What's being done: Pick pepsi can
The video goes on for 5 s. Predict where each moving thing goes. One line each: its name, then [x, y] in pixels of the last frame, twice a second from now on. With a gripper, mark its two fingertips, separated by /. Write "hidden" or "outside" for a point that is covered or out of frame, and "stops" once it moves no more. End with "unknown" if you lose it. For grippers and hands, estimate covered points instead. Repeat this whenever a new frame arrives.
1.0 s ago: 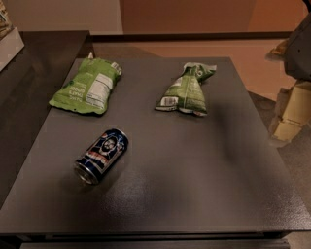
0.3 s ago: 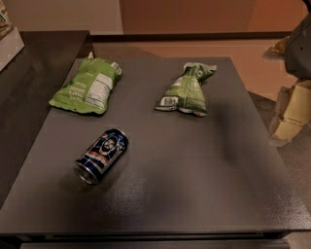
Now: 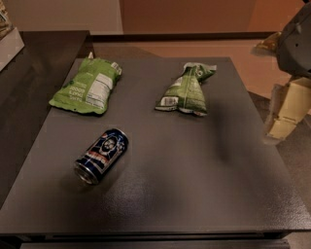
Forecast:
robot gripper: [268, 142]/[253, 52] [241, 143]/[215, 48] [208, 148]/[167, 51] [183, 157]/[129, 73] [159, 166]/[90, 95] [150, 170]/[81, 103] [146, 173]/[78, 115] [143, 172]/[77, 117] [140, 172]/[76, 120] [130, 167]/[86, 133] [120, 159]/[94, 139]

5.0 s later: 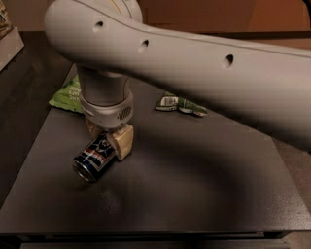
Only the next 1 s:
blue Pepsi can: [100, 154] [98, 140] [95, 117]
robot gripper: [120, 159]/[94, 139] [118, 146]/[92, 127] [117, 125]/[90, 105]

